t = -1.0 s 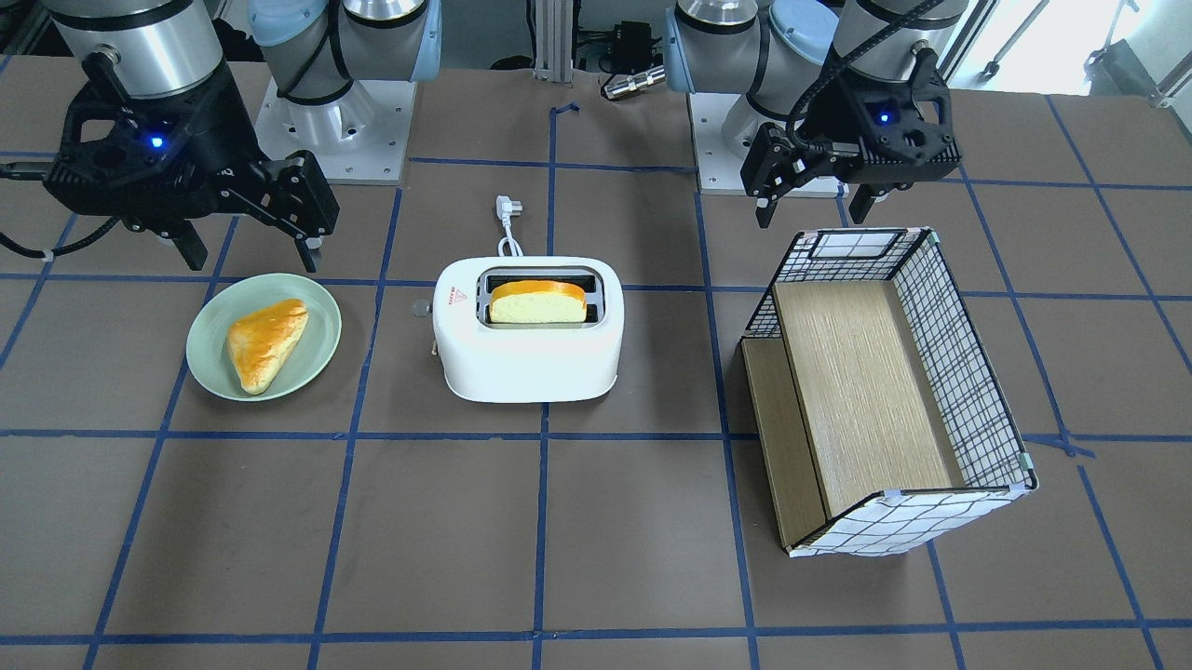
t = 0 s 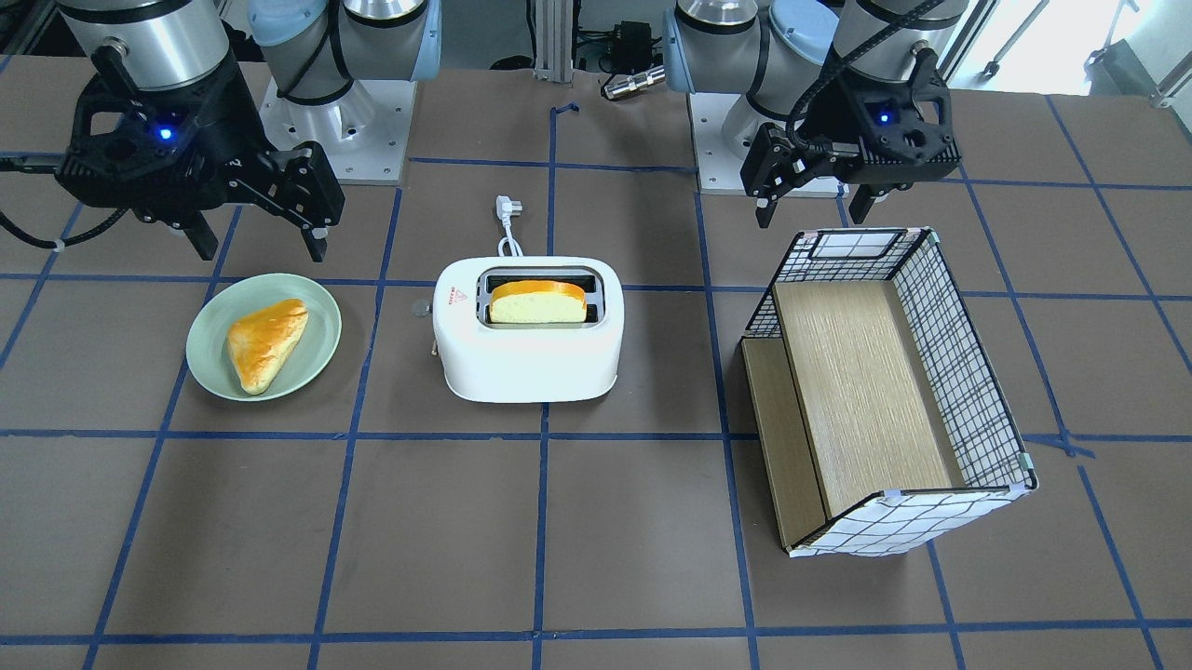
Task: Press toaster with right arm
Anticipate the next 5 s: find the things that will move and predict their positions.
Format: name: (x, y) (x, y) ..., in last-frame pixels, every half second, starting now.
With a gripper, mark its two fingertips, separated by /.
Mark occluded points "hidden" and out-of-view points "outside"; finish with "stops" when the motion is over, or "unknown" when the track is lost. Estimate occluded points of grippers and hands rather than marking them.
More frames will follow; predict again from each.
grey toaster lever: (425, 309) (425, 309) (425, 309) (425, 309) (425, 309) (424, 311) (424, 315) (423, 320) stops
robot's right gripper: (333, 250)/(235, 247) (359, 234)/(333, 235) (383, 246)/(383, 246) (428, 284)/(428, 284) (440, 299)/(439, 300) (438, 301)/(438, 301) (439, 302)/(438, 302) (438, 308)/(437, 308) (435, 319)/(435, 319) (436, 323)/(436, 323) (421, 324)/(421, 324)

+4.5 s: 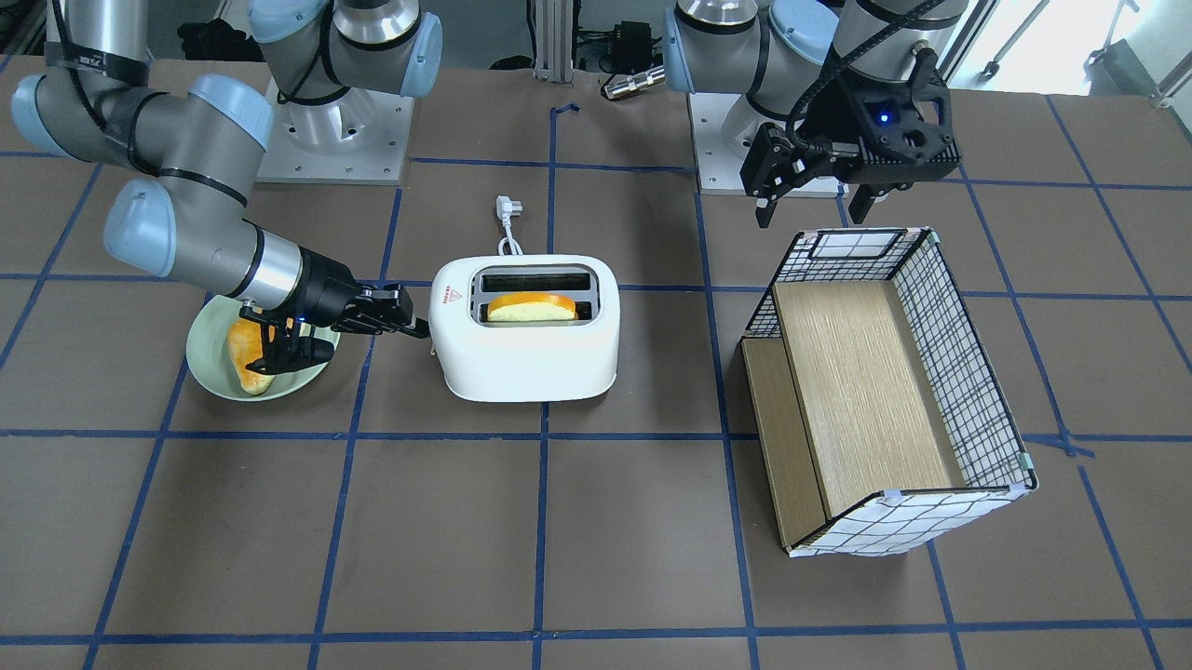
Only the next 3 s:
grey toaster lever: (425, 335) (425, 326) (425, 317) stops
robot's right gripper: (436, 323)/(435, 323) (419, 323)/(419, 323) (370, 297)/(369, 297) (259, 229)/(258, 229) (270, 236)/(269, 236) (288, 261)/(284, 260) (322, 267)/(257, 265)

